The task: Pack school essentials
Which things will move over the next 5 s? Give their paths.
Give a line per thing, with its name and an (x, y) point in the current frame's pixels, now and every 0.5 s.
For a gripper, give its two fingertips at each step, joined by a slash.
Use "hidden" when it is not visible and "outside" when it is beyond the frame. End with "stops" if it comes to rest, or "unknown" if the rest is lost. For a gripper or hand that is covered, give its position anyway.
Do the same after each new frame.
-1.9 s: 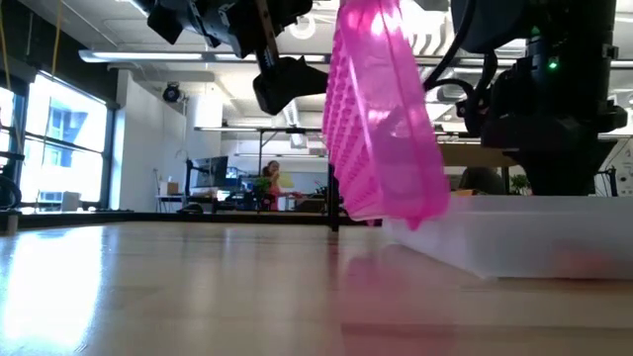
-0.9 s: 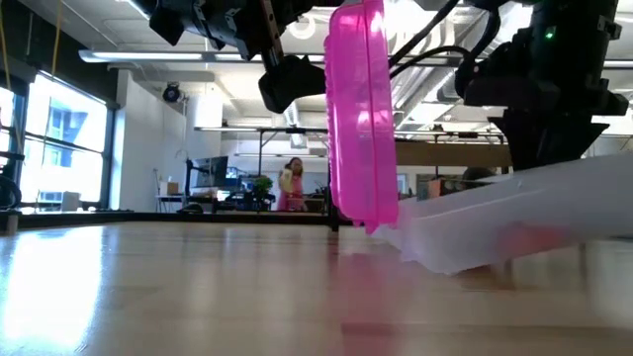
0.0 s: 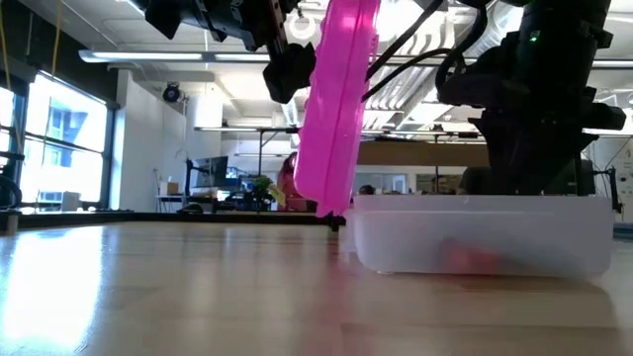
translucent pencil box with pink lid: (442, 184) (446, 184) (449, 184) (449, 184) (448, 184) (445, 183) (441, 182) (448, 194) (463, 212) stops
robot's left gripper: (357, 69)/outside (356, 74)/outside (361, 64)/outside (369, 55)/outside (387, 65)/outside (388, 67)/outside (388, 67)/outside (389, 67)/outside (382, 75)/(391, 3) (343, 96)/(346, 42) (327, 109)/(332, 66)
robot's right gripper: (500, 202)/(522, 202) (526, 200)/(547, 198) (560, 183)/(582, 180) (523, 132)/(544, 135) (500, 119)/(519, 127) outside outside outside/(362, 4) (382, 8)/(392, 50) (431, 117)/(445, 134) (458, 171)/(475, 183)

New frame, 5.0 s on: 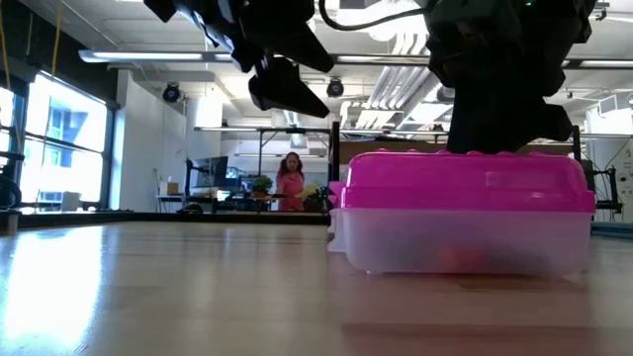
translucent pencil box with pink lid: (464, 213) (464, 213) (464, 213) (425, 213) (318, 210) (303, 210) stops
robot's left gripper: (327, 109)/(332, 66) (316, 120)/(316, 81) (308, 124)/(308, 91) (272, 115)/(270, 91) (248, 102)/(246, 83) (253, 89)/(251, 59) (285, 89)/(283, 37) (318, 129)/(321, 77) (321, 151)/(328, 101) (295, 175)/(295, 152) (284, 180)/(276, 162)
robot's right gripper: (458, 171)/(475, 183) (471, 161)/(487, 169) (534, 196)/(551, 202) (556, 221)/(576, 233) (398, 210)/(420, 231) (370, 162)/(388, 183) (346, 108)/(358, 124) (313, 101)/(323, 115) (299, 132)/(310, 145) (310, 161)/(322, 172) (318, 178)/(331, 187)

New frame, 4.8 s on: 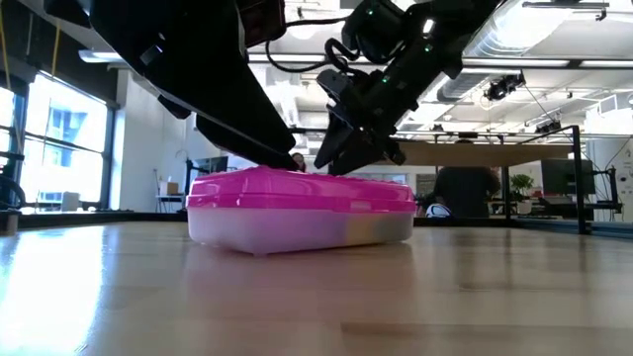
robot's left gripper: (287, 181)/(282, 163) (276, 178)/(264, 160) (263, 183)/(243, 169) (247, 171)/(222, 165) (244, 171)/(218, 164) (258, 148)/(232, 126) (262, 63)/(214, 2) (257, 19)/outside (196, 17)/outside (149, 2)/outside (141, 48)/outside
robot's right gripper: (317, 168)/(329, 178) (319, 185)/(332, 194) (336, 186)/(350, 195) (354, 183)/(370, 193) (357, 178)/(372, 188) (357, 153)/(370, 165) (361, 77)/(368, 94) outside/(384, 9) (406, 18)/(404, 32) (433, 23)/(432, 41) (464, 37)/(459, 56)

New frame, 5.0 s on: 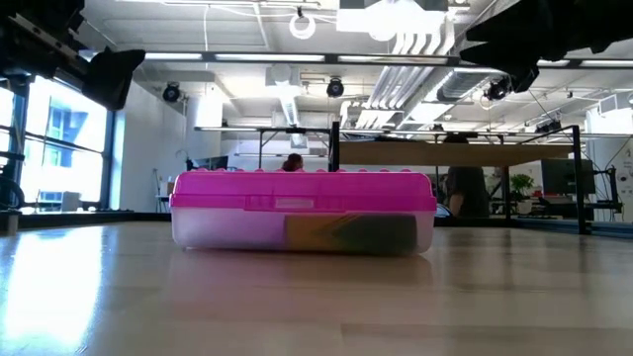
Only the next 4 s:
robot's left gripper: (141, 48)/outside (142, 48)/outside (142, 47)/outside (137, 82)/(54, 26) (136, 88)/(53, 31) stops
robot's right gripper: (464, 37)/(459, 56) (485, 62)/(478, 78) (497, 83)/(488, 99) (499, 101)/(491, 117) stops

